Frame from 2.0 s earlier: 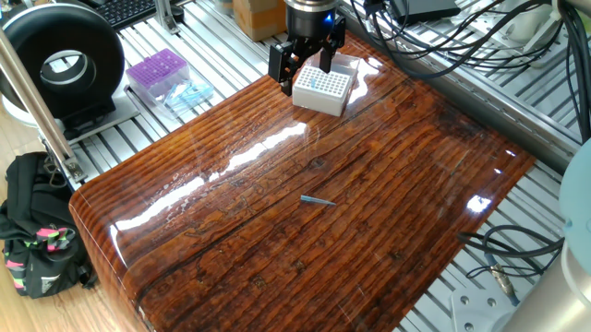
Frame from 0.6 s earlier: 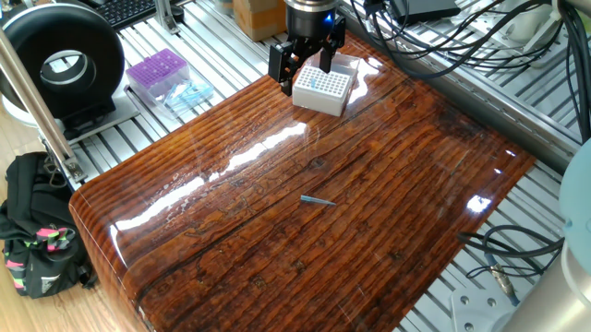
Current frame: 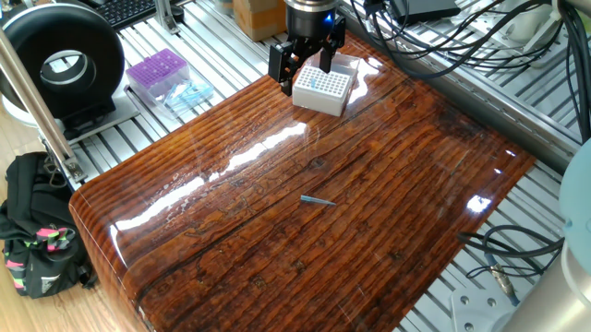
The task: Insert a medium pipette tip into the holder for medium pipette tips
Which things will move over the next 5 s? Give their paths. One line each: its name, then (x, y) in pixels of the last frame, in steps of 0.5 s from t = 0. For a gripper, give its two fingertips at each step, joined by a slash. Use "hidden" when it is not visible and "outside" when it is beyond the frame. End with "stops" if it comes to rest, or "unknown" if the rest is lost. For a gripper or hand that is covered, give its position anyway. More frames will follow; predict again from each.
gripper: (287, 93)/(322, 74) (287, 93)/(322, 74) (287, 93)/(322, 74) (287, 93)/(322, 74) (287, 93)/(322, 74) (319, 92)/(320, 92) (324, 100)/(325, 100) (313, 116)/(314, 116) (317, 122)/(317, 122) (301, 121)/(301, 121) (301, 132)/(301, 131)

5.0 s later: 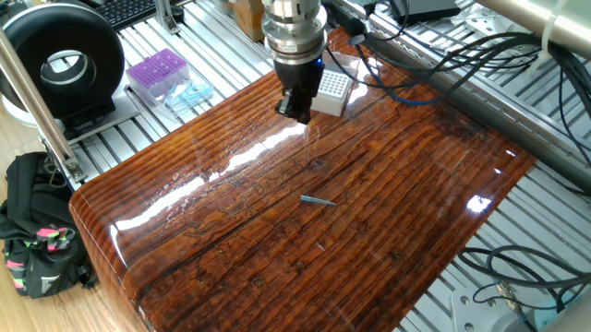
gripper: (302, 122)/(302, 121) (300, 126)/(300, 125) (304, 159)/(304, 158) (307, 172)/(307, 172) (308, 174)/(308, 174) (307, 177)/(307, 177) (315, 185)/(318, 180) (308, 184)/(315, 170) (298, 179)/(304, 164) (299, 191)/(306, 178) (301, 195)/(308, 182)

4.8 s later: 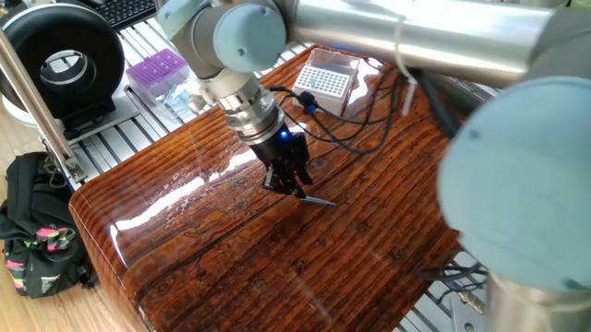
gripper: (300, 197)/(307, 184) (295, 201)/(302, 188) (296, 203)/(303, 190) (298, 206)/(304, 192) (301, 205)/(306, 192) (301, 205)/(306, 193) (302, 205)/(307, 194) (304, 202)/(307, 195) (304, 196)/(305, 195) (303, 187)/(303, 186) (304, 176)/(304, 175)

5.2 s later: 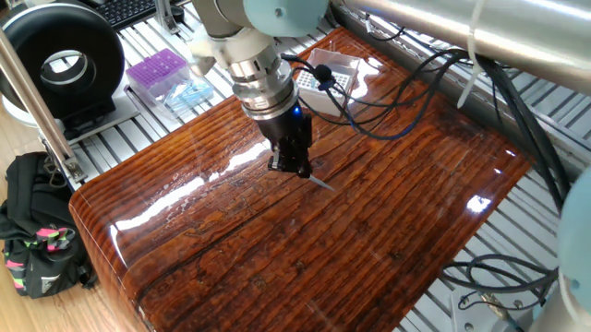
blue pipette tip: (319, 182) (319, 182) (316, 164) (310, 134) (308, 128) (308, 128) (284, 97) (281, 45) (295, 40) stops
gripper: (305, 175)/(305, 175) (303, 172)/(304, 172) (299, 164)/(300, 164) (295, 128)/(295, 128) (294, 99)/(294, 99) (274, 91)/(275, 90) (261, 70)/(261, 69) (273, 35)/(273, 35) (291, 30)/(291, 29) (294, 31)/(294, 31) (300, 32)/(300, 31)

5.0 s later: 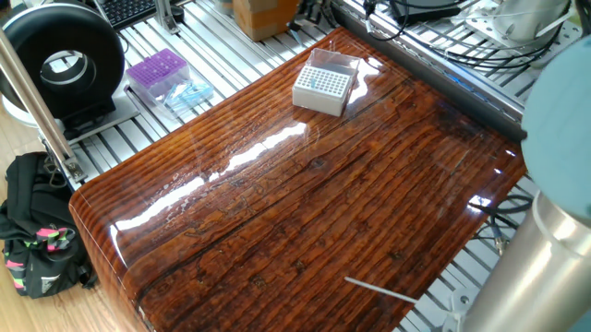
blue pipette tip: (298, 39) (300, 39) (308, 41) (314, 43) (315, 47) (311, 49) (308, 50) (308, 54) stops
gripper: (293, 31)/(293, 30) (295, 30)/(295, 30) (303, 33)/(303, 32) (308, 34)/(309, 33) (311, 32)/(311, 31) (313, 36)/(313, 35) (308, 36)/(309, 35) (305, 39)/(306, 38) (304, 42)/(305, 41) (305, 47)/(307, 45) (307, 50)/(308, 49)

